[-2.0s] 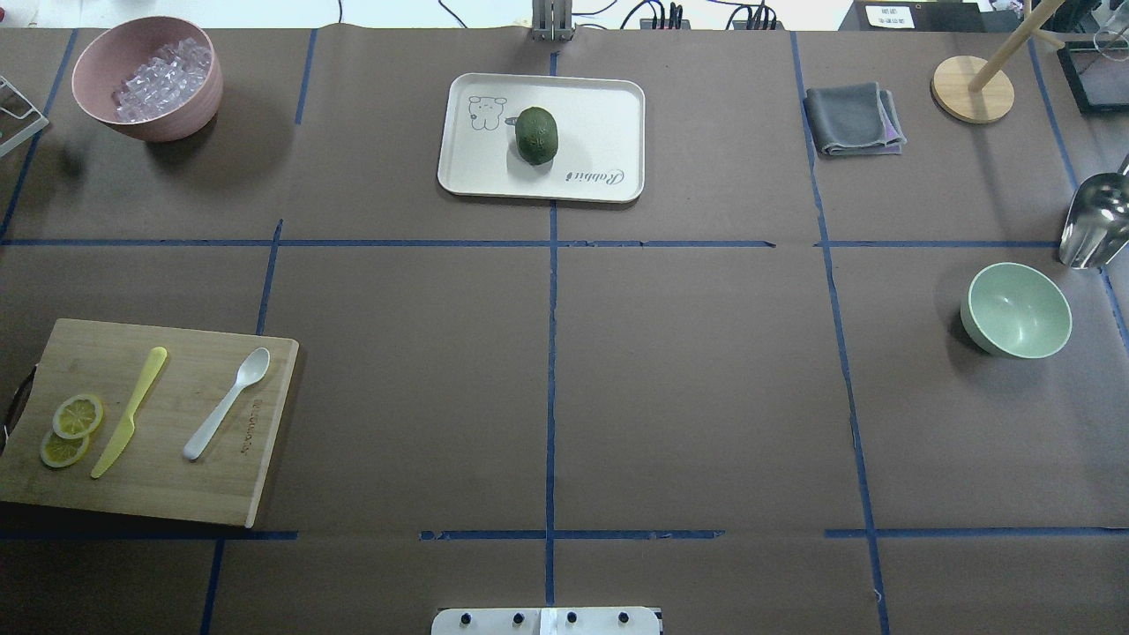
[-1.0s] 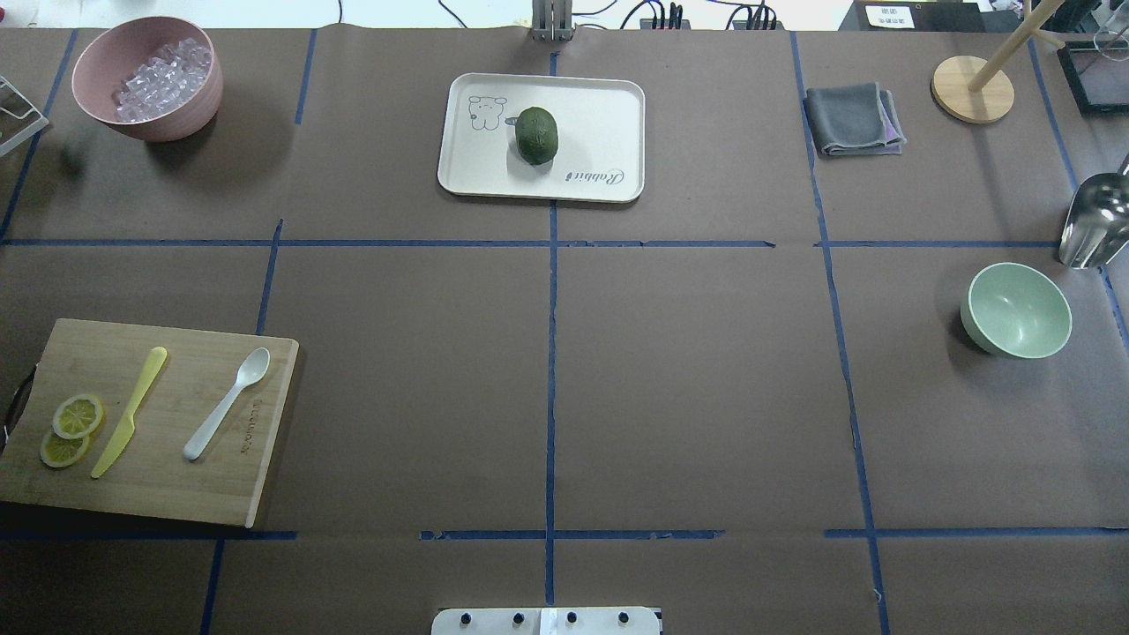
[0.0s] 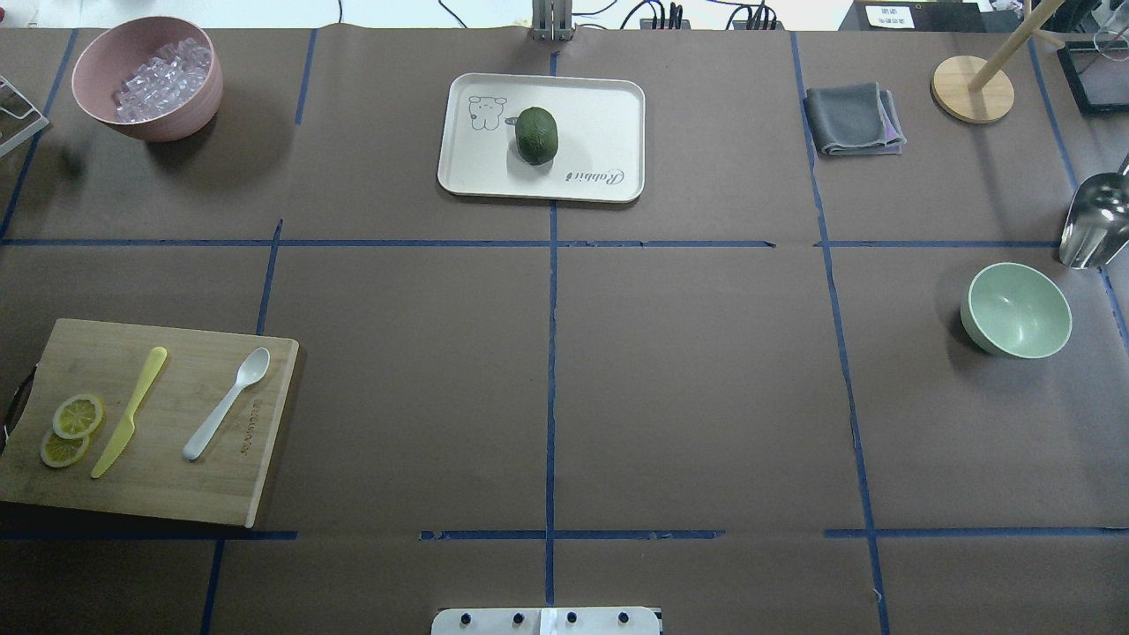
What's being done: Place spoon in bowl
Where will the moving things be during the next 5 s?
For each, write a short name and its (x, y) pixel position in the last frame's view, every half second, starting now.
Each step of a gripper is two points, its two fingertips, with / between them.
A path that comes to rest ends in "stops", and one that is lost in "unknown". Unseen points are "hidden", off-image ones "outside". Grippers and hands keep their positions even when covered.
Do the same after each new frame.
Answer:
light green bowl: (1016, 310) (1016, 310) (1016, 310) (1013, 310) (1009, 309) (1006, 309) (990, 276) (898, 221) (754, 235) (632, 287) (585, 318)
robot's right gripper: outside outside (1113, 255)/outside (1044, 289)/(1107, 298) (1026, 312)/(1086, 320) (1038, 315)/(1051, 317) (1031, 287)/(1034, 288) (934, 239)/(936, 240) (797, 242)/(801, 243) (676, 319)/(680, 320) (618, 348)/(621, 349)

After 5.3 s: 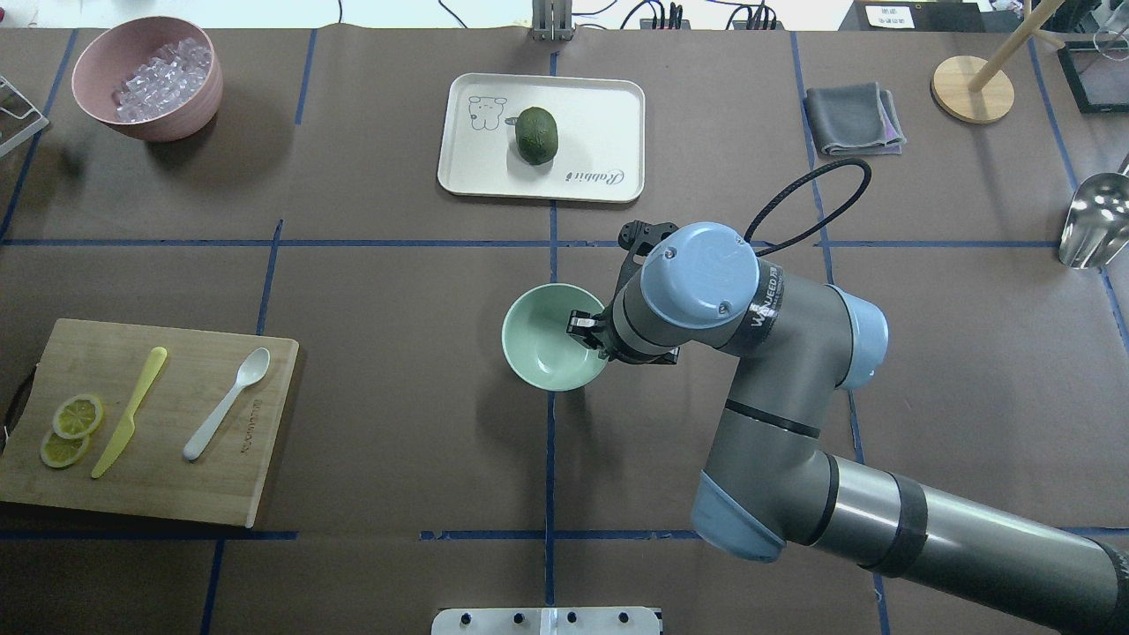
robot's left gripper: outside outside outside outside outside/(55, 210) (96, 289)/(169, 291) (158, 347)/(227, 348) (180, 372)/(247, 376) (190, 388)/(256, 393) (204, 391)/(267, 396) (205, 392)/(263, 398)
robot's right gripper: (604, 350)/(607, 351) (586, 353)/(591, 354) (567, 345)/(607, 355) (573, 313)/(640, 334) (650, 258)/(725, 274) (789, 191)/(872, 191) (889, 167)/(972, 159) (931, 160)/(1014, 151) (948, 159)/(1031, 148) stops

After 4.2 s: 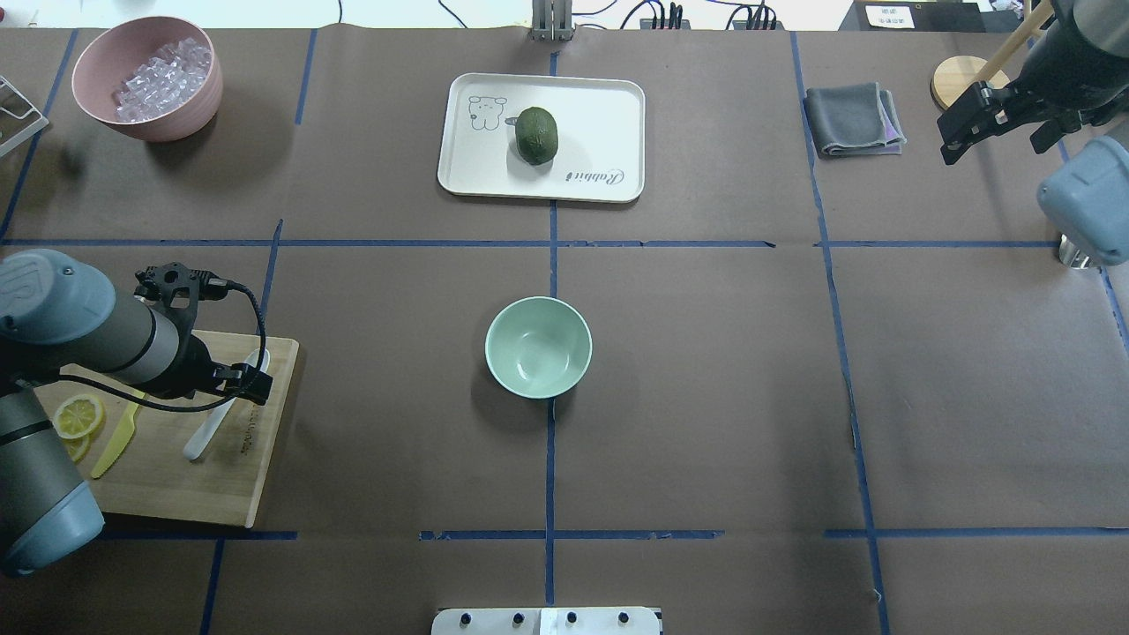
white plastic spoon: (229, 400) (229, 400) (229, 400) (230, 402) (231, 403) (234, 398) (294, 378) (413, 354) (510, 365) (549, 369) (549, 371)
robot's left gripper: (198, 391)/(263, 396) (205, 392)/(266, 397) (207, 393)/(261, 398) (219, 395)/(252, 398) (228, 395)/(241, 396) (230, 392)/(240, 393) (275, 372)/(286, 373) (422, 345)/(433, 344) (531, 351)/(542, 347) (540, 350)/(550, 347) (526, 354)/(558, 344)
robot's right gripper: (948, 158)/(1032, 147) (948, 156)/(1032, 145) (946, 153)/(1030, 143) (946, 153)/(1030, 143) (946, 153)/(1030, 143) (946, 153)/(1030, 143) (957, 148)/(1041, 138) (1031, 159)/(1112, 143) outside outside outside

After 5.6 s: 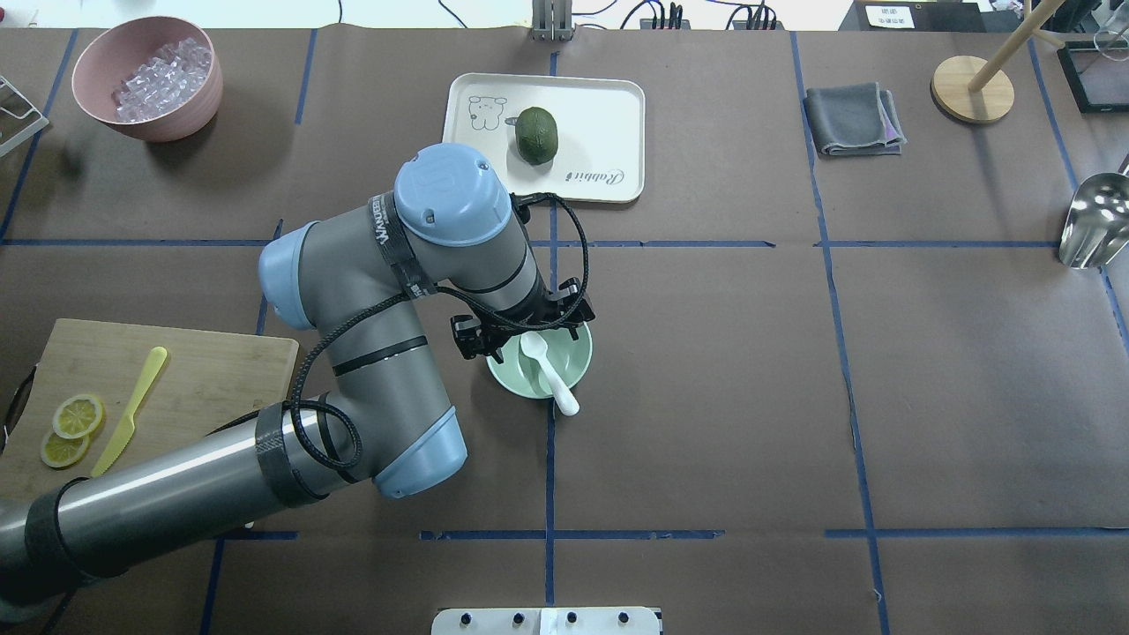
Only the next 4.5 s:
robot's left gripper: (501, 353)/(569, 332) (359, 303)/(435, 295) (99, 237)/(178, 251) outside outside outside outside outside outside outside

